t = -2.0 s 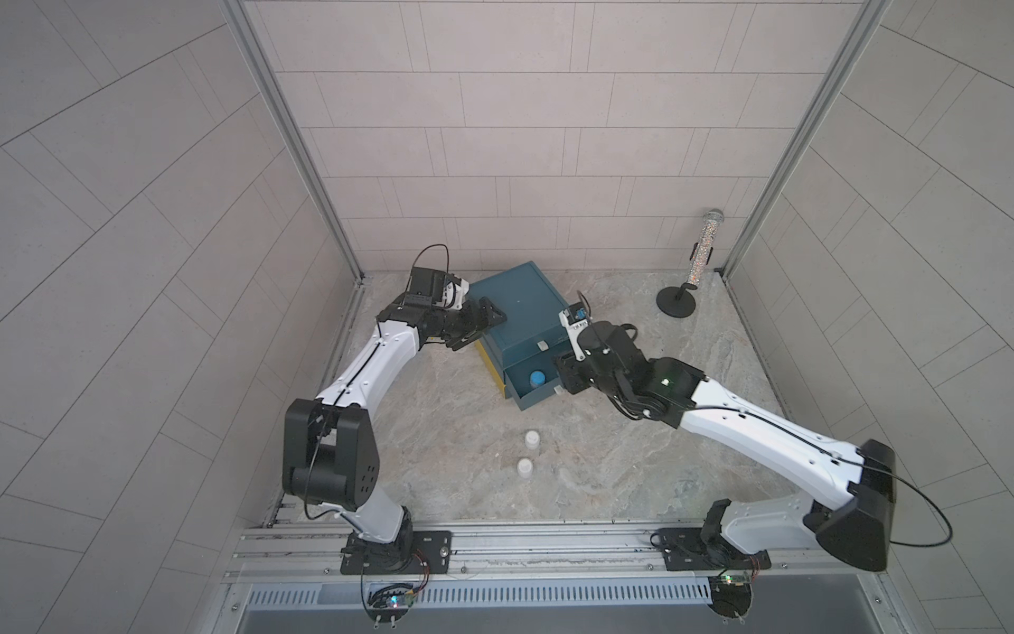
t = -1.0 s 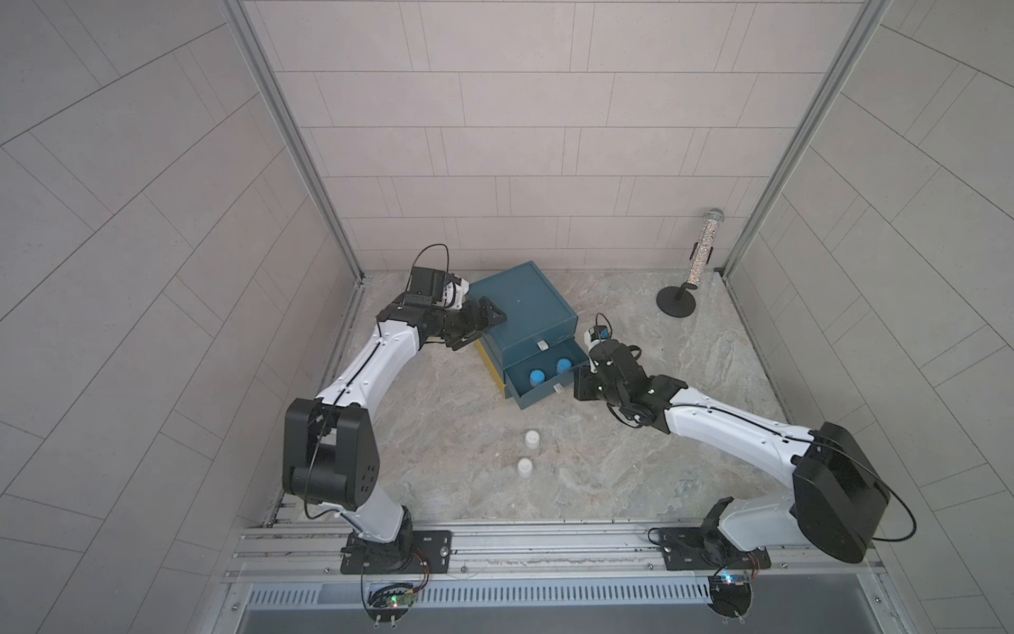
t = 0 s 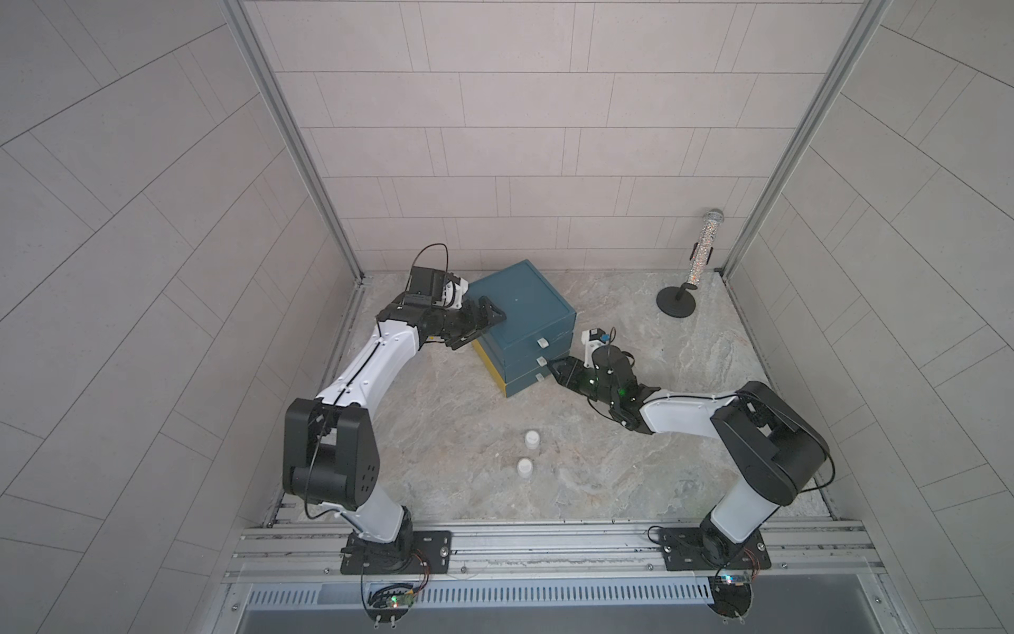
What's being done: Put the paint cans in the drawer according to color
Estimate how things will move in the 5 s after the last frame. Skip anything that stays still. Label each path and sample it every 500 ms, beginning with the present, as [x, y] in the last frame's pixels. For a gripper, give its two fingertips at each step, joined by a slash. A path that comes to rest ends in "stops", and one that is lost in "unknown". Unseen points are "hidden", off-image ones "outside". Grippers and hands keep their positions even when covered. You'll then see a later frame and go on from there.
teal bottom drawer: [526, 361] [526, 361] [526, 361] [526, 361] [526, 361] [538, 373] [548, 383] stops
right gripper: [550, 369]/[548, 363] [552, 383]/[551, 377] [542, 382]/[542, 374] [538, 382]/[540, 374] [537, 381]/[540, 376] [553, 394]/[555, 389] [562, 404]/[564, 399] [559, 418]/[554, 403] [537, 470]/[530, 446] [520, 488]/[515, 461] [522, 480]/[522, 458]

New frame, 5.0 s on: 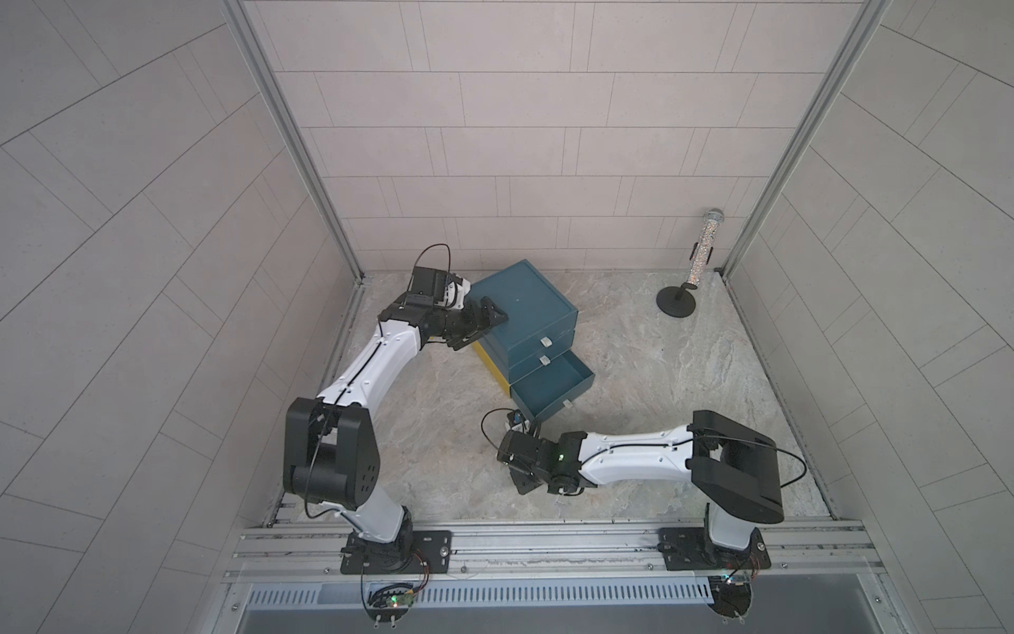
right gripper: [521, 482]/[521, 460] [537, 461]/[531, 442] [567, 398]/[566, 380] [564, 398]/[564, 382] [559, 412]/[555, 390] [532, 464]/[526, 439] [523, 461]/[526, 434] [525, 456]/[528, 434] [538, 454]/[534, 434] [568, 415]/[562, 396] [564, 399]/[561, 382]

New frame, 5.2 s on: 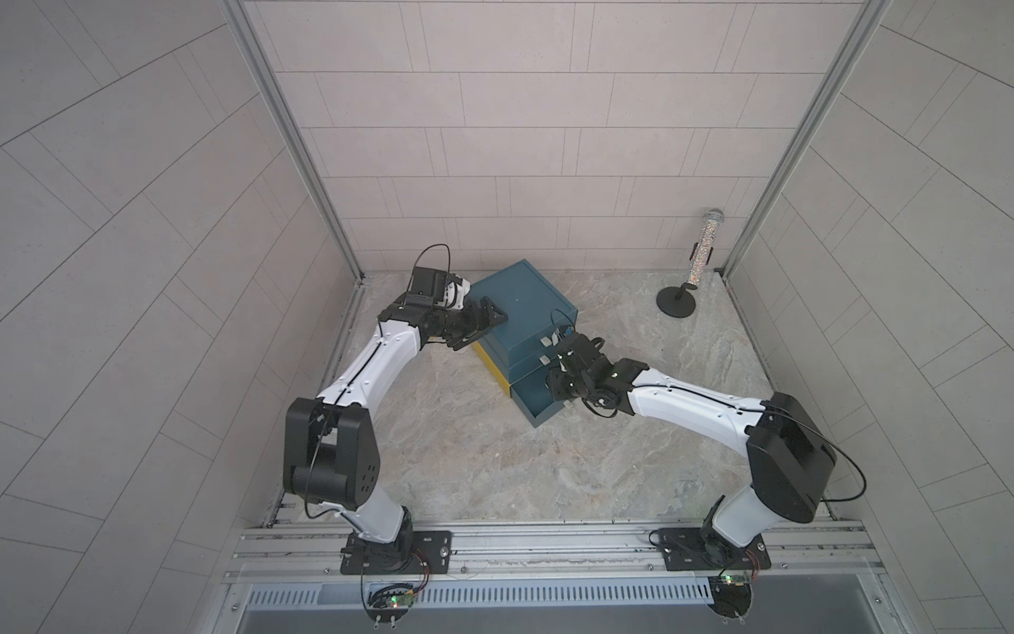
teal bottom drawer: [550, 385] [550, 385] [550, 385] [550, 385] [550, 385] [538, 372] [528, 362] stops
white paint can: hidden hidden hidden [566, 390] [566, 390] [553, 374] hidden hidden hidden hidden hidden
white paint can: hidden hidden hidden [553, 396] [553, 396] [540, 380] hidden hidden hidden hidden hidden
left gripper: [509, 319]/[483, 334] [509, 319]/[483, 334] [509, 319]/[483, 334] [509, 319]/[483, 334] [509, 319]/[483, 334] [509, 319]/[483, 334] [509, 318]/[484, 334] [506, 317]/[486, 333] [479, 320]/[477, 338] [420, 353]/[456, 356] [380, 374]/[442, 368]
right gripper: [556, 399]/[553, 384] [551, 404]/[548, 385] [570, 401]/[565, 374] [591, 397]/[587, 368] [583, 403]/[589, 379] [562, 391]/[560, 381] [550, 381]/[550, 375] [556, 375]/[555, 362] [604, 371]/[594, 339] [636, 387]/[633, 355] [662, 398]/[667, 366]

